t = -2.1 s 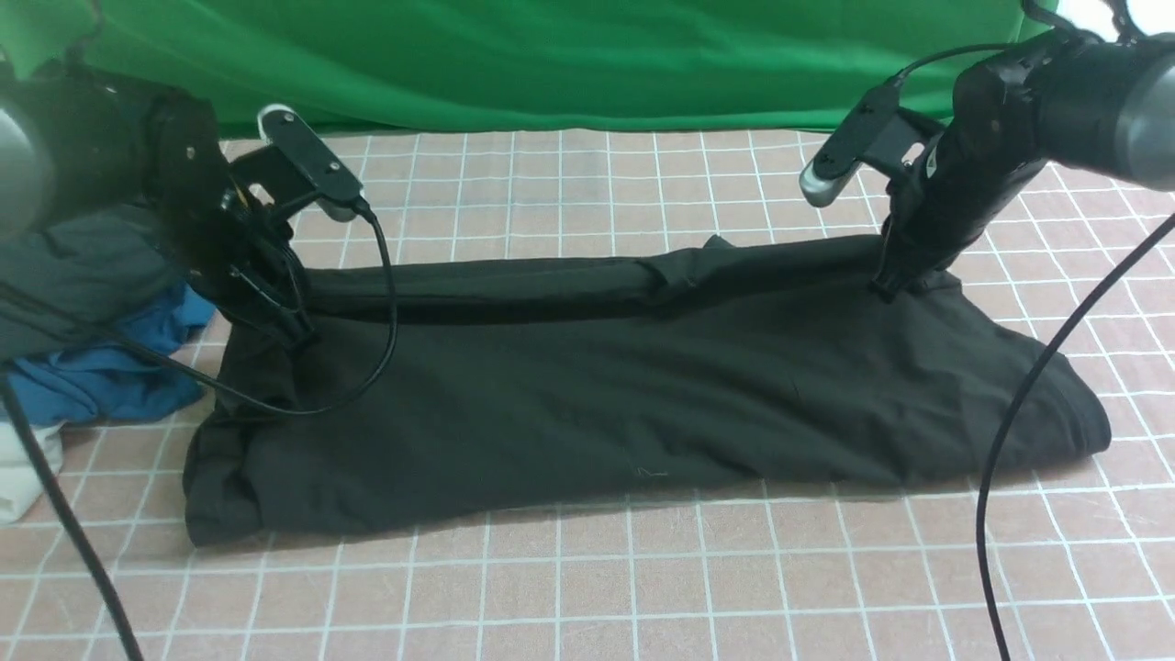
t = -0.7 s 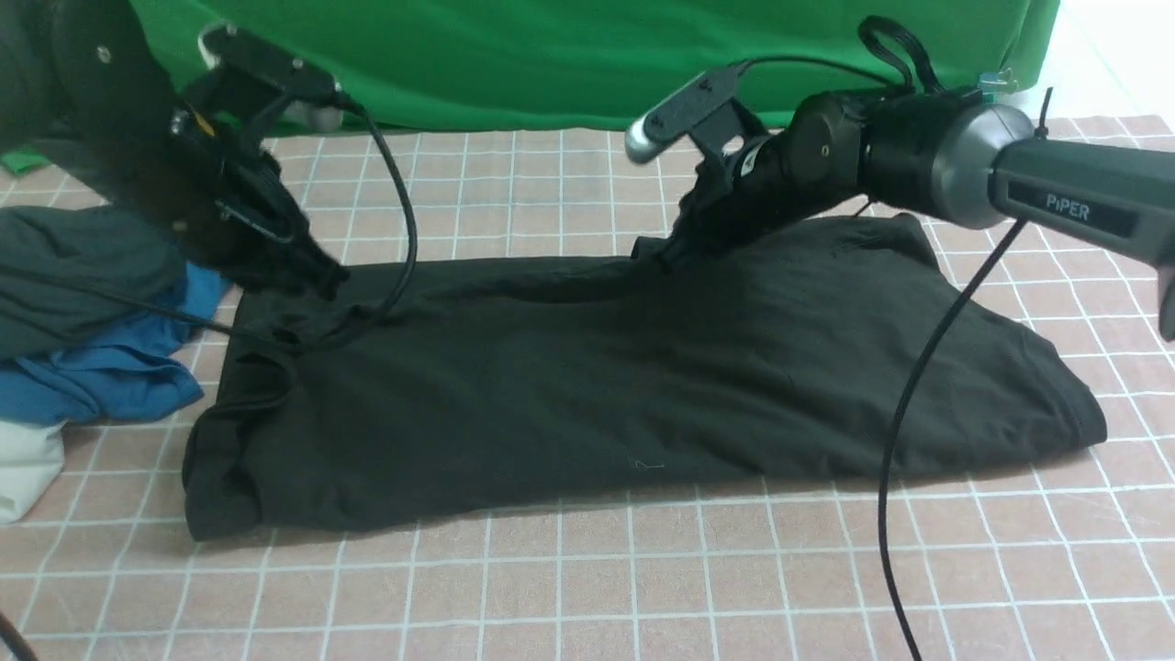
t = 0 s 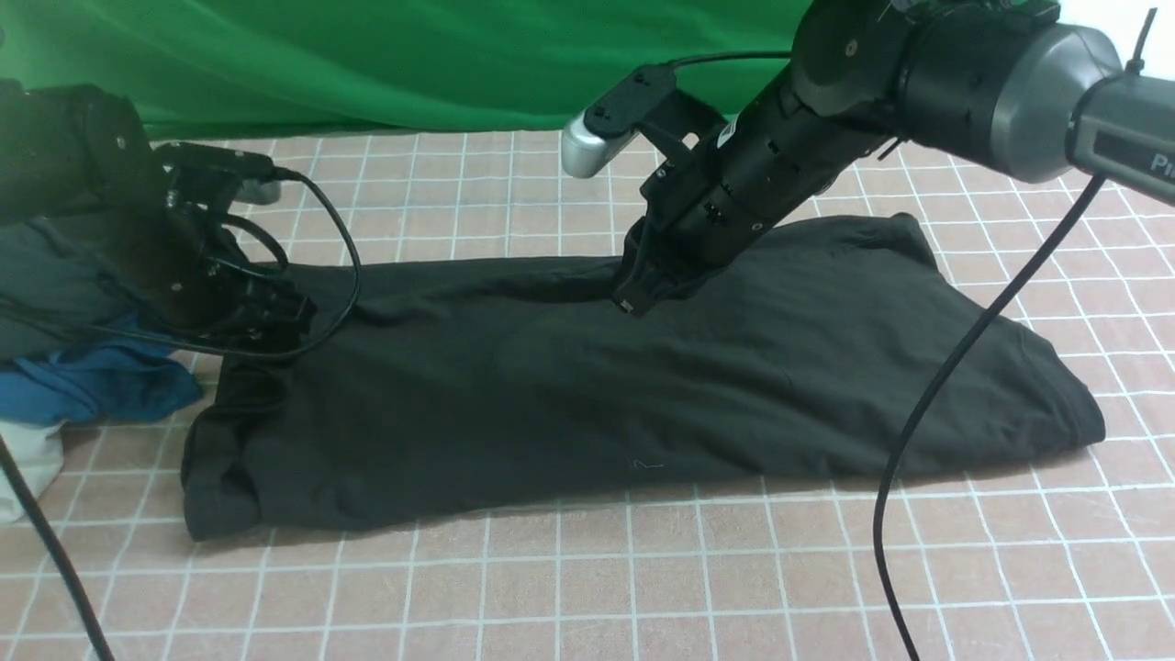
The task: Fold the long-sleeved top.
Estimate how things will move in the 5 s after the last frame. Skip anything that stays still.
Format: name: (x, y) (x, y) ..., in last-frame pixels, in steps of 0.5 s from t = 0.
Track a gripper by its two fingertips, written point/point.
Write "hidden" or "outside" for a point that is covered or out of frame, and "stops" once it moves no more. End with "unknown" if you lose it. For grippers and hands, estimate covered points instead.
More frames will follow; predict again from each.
robot's left gripper: (230, 338)/(286, 351) (216, 238)/(219, 241) (217, 207)/(235, 222) (213, 167)/(251, 186) (423, 287)/(426, 290) (411, 260)/(438, 292) (424, 264)/(425, 265) (424, 259)/(432, 270) (423, 271)/(449, 300) (438, 287)/(439, 288) (414, 271)/(419, 280)
robot's right gripper: (622, 295)/(625, 293) (622, 294)/(625, 291) (645, 291)/(651, 284) (819, 275)/(839, 259) (847, 261)/(869, 248) (834, 261)/(855, 249) (832, 258)/(854, 245) stops

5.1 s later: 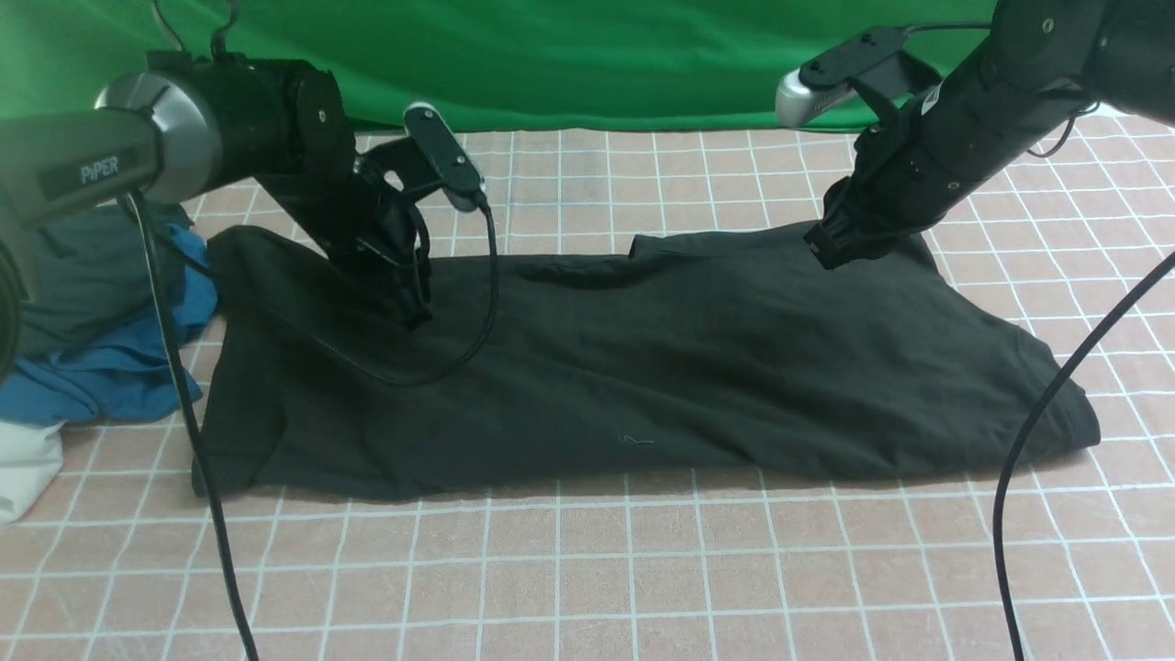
dark grey long-sleeved top: (617, 364) (617, 364) (617, 364) (618, 364) (620, 365) (628, 367) (637, 369) (811, 378) (855, 370) (776, 364) (728, 370)
robot's left gripper: (405, 280)/(416, 299) (370, 259)/(386, 306) (378, 280)/(379, 282) (387, 221)/(388, 223) (326, 217)/(362, 251) (437, 145)/(441, 148) (486, 252)/(488, 255) (332, 471)/(334, 474) (321, 462)/(324, 465) stops
robot's right gripper: (824, 255)/(847, 241) (823, 261)/(846, 247) (823, 265)/(845, 251) (846, 253)/(870, 242) (999, 349)/(1072, 348) (1007, 391)/(1078, 392) (1038, 388)/(1050, 388) outside outside (976, 80)/(988, 86) (639, 103)/(652, 107)

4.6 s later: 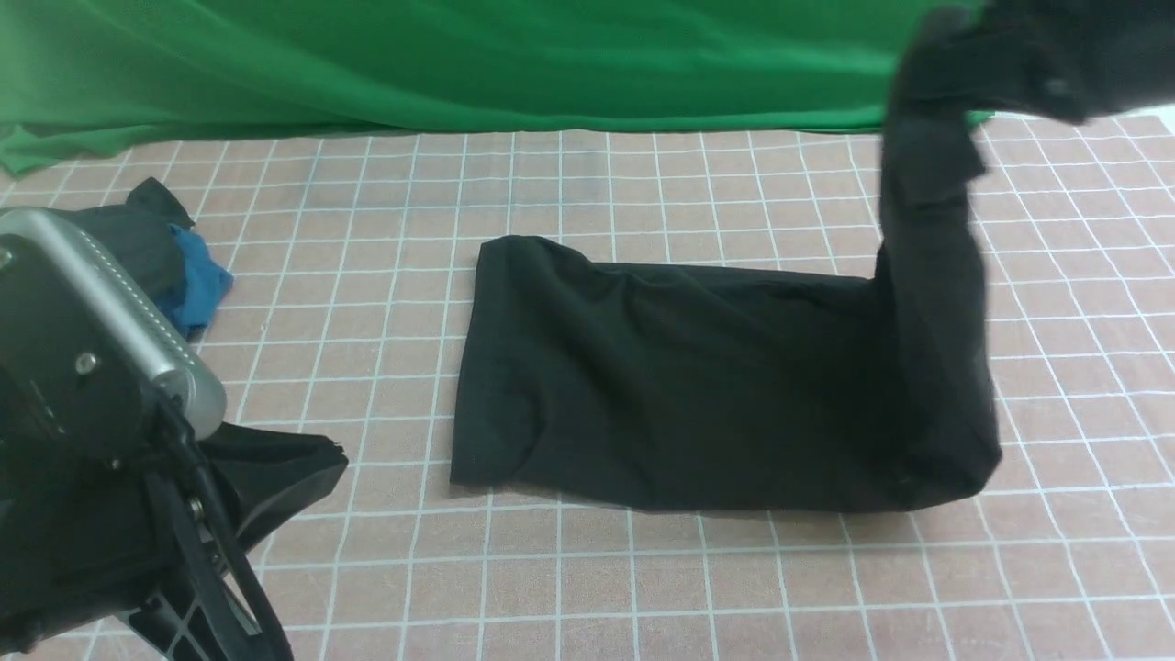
dark grey long-sleeved top: (756, 364) (721, 372) (685, 379) (650, 387) (650, 389) (650, 391) (653, 394) (654, 395) (654, 395) (649, 391) (637, 385)
robot's left gripper: (321, 465)/(324, 467) (321, 460)/(323, 463) (313, 460)/(315, 463) (346, 476)/(349, 478) (353, 404)/(390, 412) (376, 415)/(435, 421) (389, 446)/(443, 457) (390, 423)/(443, 438) (412, 412)/(461, 429) (435, 413)/(442, 416) (429, 322)/(436, 327)
robot's right gripper: (912, 80)/(924, 85) (581, 131)/(594, 134) (437, 192)/(508, 213) (723, 242)/(748, 233) (808, 461)/(819, 457) (839, 421)/(851, 416) (849, 489)/(861, 485) (846, 487)/(858, 483) (846, 487)/(858, 483) (846, 487)/(857, 483) (837, 452)/(858, 444)

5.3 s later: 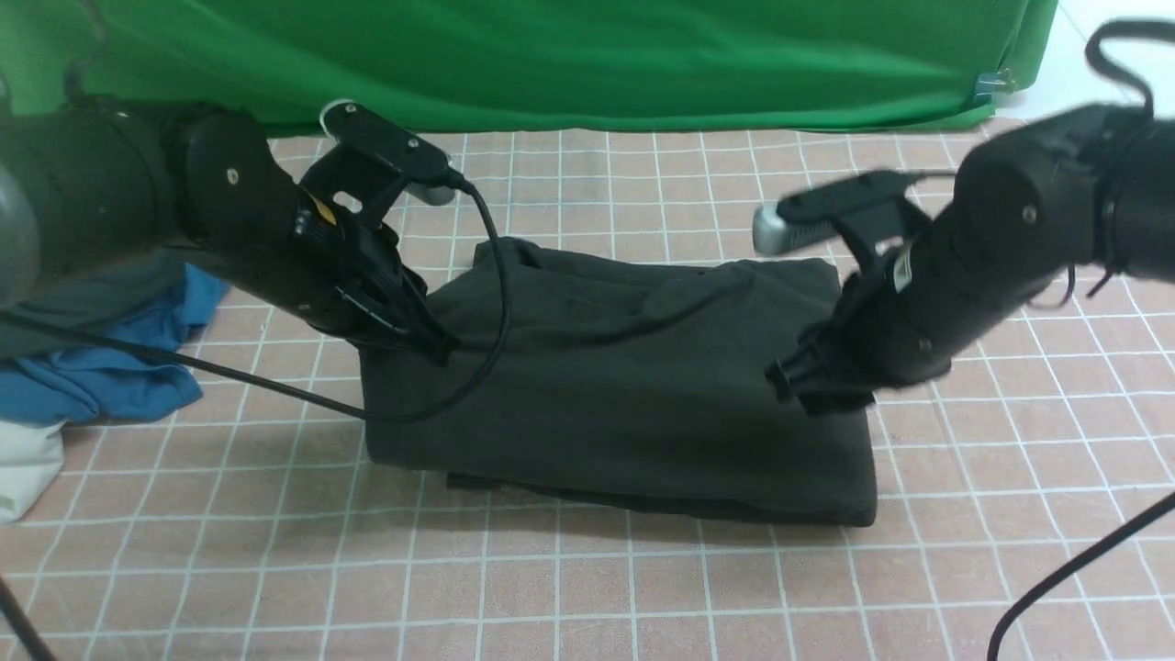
robot's left gripper: (407, 323)/(414, 328) (399, 355)/(414, 368) (360, 222)/(416, 253) (128, 130)/(133, 132) (145, 440)/(149, 442) (217, 591)/(220, 592) (221, 611)/(224, 613) stops
robot's right gripper: (810, 401)/(852, 387) (814, 249)/(858, 241) (796, 310)/(822, 302) (973, 255)/(981, 252) outside outside outside outside outside outside outside

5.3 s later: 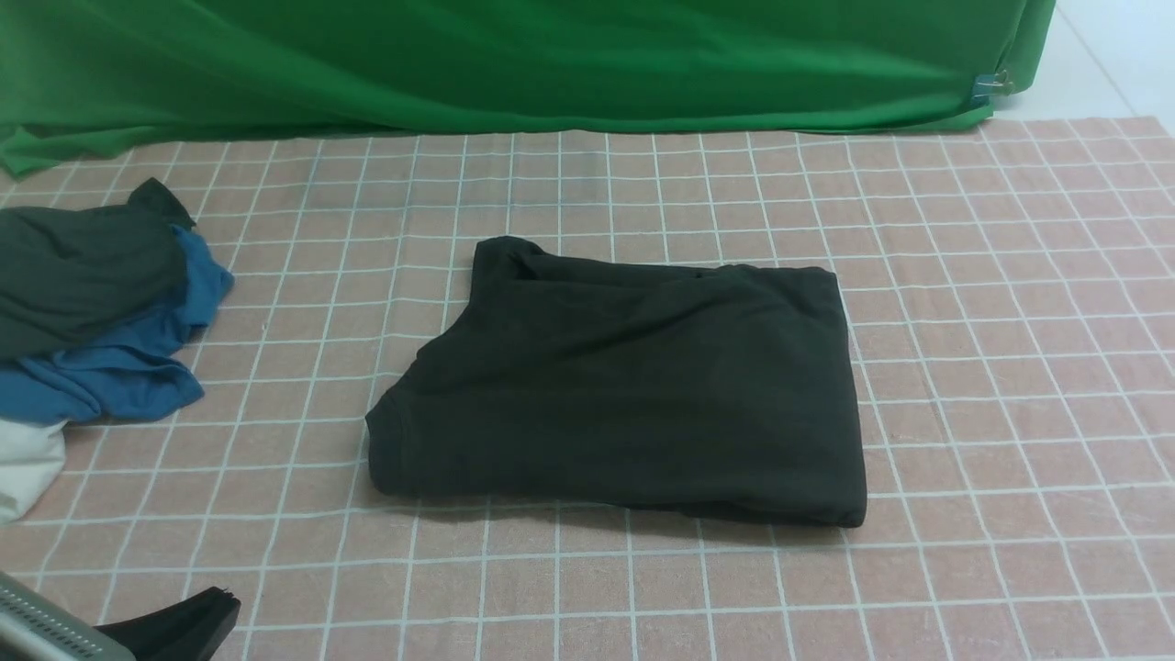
robot's left gripper: (221, 610)/(224, 612) (221, 610)/(224, 612) (221, 610)/(224, 612) (221, 610)/(224, 612) (221, 610)/(224, 612) (135, 513)/(139, 514) (37, 554)/(41, 554) (46, 558)/(49, 558) (65, 558)/(69, 559) stops

